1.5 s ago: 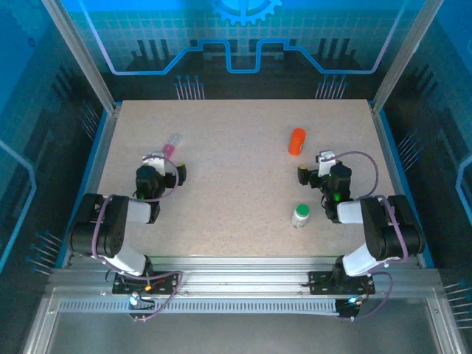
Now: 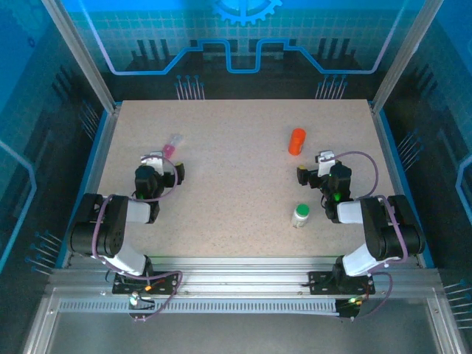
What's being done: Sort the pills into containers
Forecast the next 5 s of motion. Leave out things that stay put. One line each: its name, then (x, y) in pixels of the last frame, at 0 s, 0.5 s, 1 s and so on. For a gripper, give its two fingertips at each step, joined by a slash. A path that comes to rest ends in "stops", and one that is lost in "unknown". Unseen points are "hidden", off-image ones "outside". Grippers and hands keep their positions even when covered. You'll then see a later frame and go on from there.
pink and clear pill organizer: (172, 146) (172, 146) (172, 146) (172, 146) (172, 146) (172, 146) (172, 146) (172, 146) (171, 146) (172, 146) (191, 152)
robot's left gripper: (153, 165)/(178, 164) (153, 165)/(177, 164) (153, 165)/(177, 164) (150, 168)/(176, 167) (125, 160)/(149, 148) (135, 155)/(159, 142) (164, 133)/(188, 130) (165, 144)/(185, 147) (158, 151)/(175, 153) (164, 153)/(174, 154) (184, 151)/(192, 154)
robot's right gripper: (302, 166)/(326, 161) (302, 166)/(326, 161) (302, 166)/(326, 161) (303, 166)/(328, 162) (312, 152)/(340, 153) (306, 154)/(333, 155) (303, 165)/(327, 165) (300, 164)/(323, 165) stops

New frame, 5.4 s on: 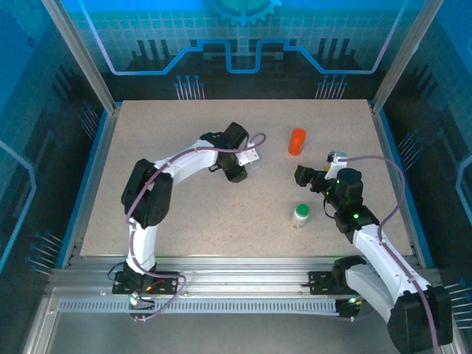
pink and clear pill organizer: (246, 170) (252, 180) (252, 180) (252, 180) (250, 179) (246, 177) (245, 178) stops
robot's left gripper: (236, 169)/(240, 177) (243, 177)/(248, 187) (217, 160)/(230, 168) (205, 169)/(218, 172) (206, 168)/(219, 172) (216, 171)/(227, 177) (227, 162)/(234, 173) (228, 174)/(234, 189) (228, 173)/(233, 188) (229, 178)/(233, 189) (228, 179)/(231, 185)
robot's right gripper: (300, 165)/(324, 167) (299, 168)/(322, 170) (288, 169)/(306, 169) (263, 176)/(275, 173) (257, 179)/(266, 176) (252, 173)/(260, 170) (252, 175)/(259, 172) (251, 175)/(258, 173) stops

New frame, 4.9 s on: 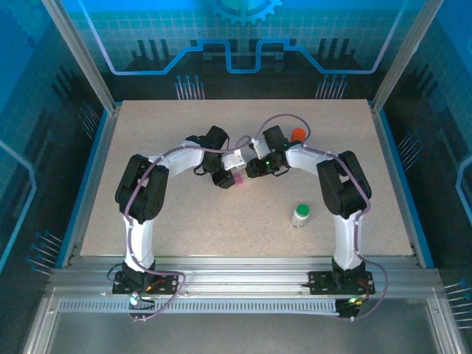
robot's left gripper: (228, 179)/(231, 185) (221, 173)/(228, 179) (215, 166)/(224, 172) (215, 166)/(224, 173) (208, 141)/(220, 149) (160, 143)/(184, 149) (156, 166)/(182, 174) (162, 169)/(187, 178) (162, 169)/(187, 178) (165, 170)/(188, 178) (206, 165)/(225, 171)
robot's right gripper: (248, 174)/(255, 172) (247, 174)/(255, 171) (247, 173)/(254, 171) (247, 173)/(255, 171) (250, 175)/(259, 171) (256, 170)/(268, 165) (286, 136)/(312, 130) (290, 137)/(313, 132) (288, 141)/(305, 138) (291, 140)/(303, 138) (280, 142)/(294, 138)

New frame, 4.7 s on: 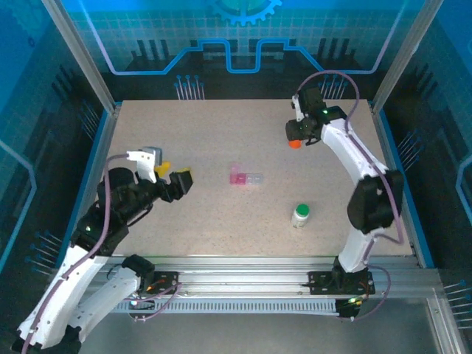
orange pill bottle: (297, 134) (282, 151) (268, 167) (261, 175) (260, 176) (256, 174) (255, 170) (256, 170) (254, 170) (252, 172) (248, 170)
robot's left gripper: (171, 164)/(192, 169) (236, 166)/(253, 178) (259, 170)/(267, 191) (259, 176)/(264, 193) (260, 179)/(264, 194) (254, 177)/(260, 190) (254, 174)/(261, 186) (255, 172)/(262, 184) (255, 172)/(262, 183) (256, 174)/(261, 187) (255, 177)/(254, 191)
robot's right gripper: (292, 133)/(305, 131) (277, 154)/(290, 149) (265, 173)/(276, 168) (261, 175)/(271, 170) (261, 177)/(272, 171) (272, 160)/(290, 154) (264, 159)/(283, 156) (257, 154)/(273, 153) (256, 155)/(269, 154) (251, 164)/(260, 157) (252, 171)/(253, 157)

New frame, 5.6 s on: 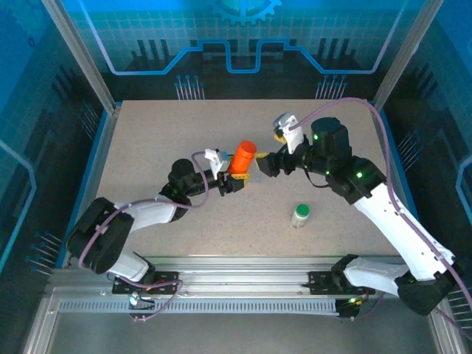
orange pill bottle: (242, 159) (245, 164) (246, 164) (246, 165) (247, 174) (249, 174) (251, 168) (254, 164) (253, 164) (252, 166) (250, 175)
robot's left gripper: (244, 163)/(249, 175) (237, 165)/(248, 175) (238, 163)/(248, 173) (241, 166)/(251, 177) (248, 178)/(252, 193) (247, 175)/(252, 190) (241, 166)/(251, 177) (244, 164)/(255, 174) (243, 163)/(255, 173) (244, 166)/(255, 176) (249, 177)/(254, 192)
robot's right gripper: (257, 156)/(275, 138) (240, 147)/(263, 141) (241, 150)/(262, 148) (244, 157)/(254, 154) (246, 181)/(249, 164) (252, 182)/(257, 153) (269, 142)/(291, 134) (251, 143)/(274, 141) (251, 151)/(268, 150) (252, 157)/(261, 154) (249, 175)/(253, 163)

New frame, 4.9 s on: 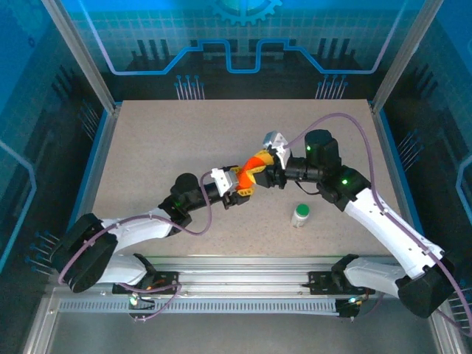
orange pill bottle: (250, 173) (250, 179) (248, 173) (245, 167) (246, 164) (246, 165) (246, 168) (245, 175) (244, 175) (242, 171) (239, 165)
robot's left gripper: (248, 174)/(254, 188) (250, 180)/(254, 195) (247, 174)/(253, 188) (234, 163)/(244, 173) (239, 166)/(250, 176) (239, 165)/(250, 175) (241, 169)/(251, 180) (247, 179)/(250, 194) (246, 178)/(248, 192) (245, 175)/(248, 189) (237, 167)/(244, 180)
robot's right gripper: (249, 171)/(254, 160) (249, 188)/(253, 165) (255, 179)/(266, 152) (259, 145)/(282, 137) (243, 148)/(266, 143) (242, 152)/(258, 150) (244, 158)/(255, 155) (244, 177)/(248, 164) (252, 186)/(259, 162) (256, 182)/(267, 157) (261, 164)/(279, 148)

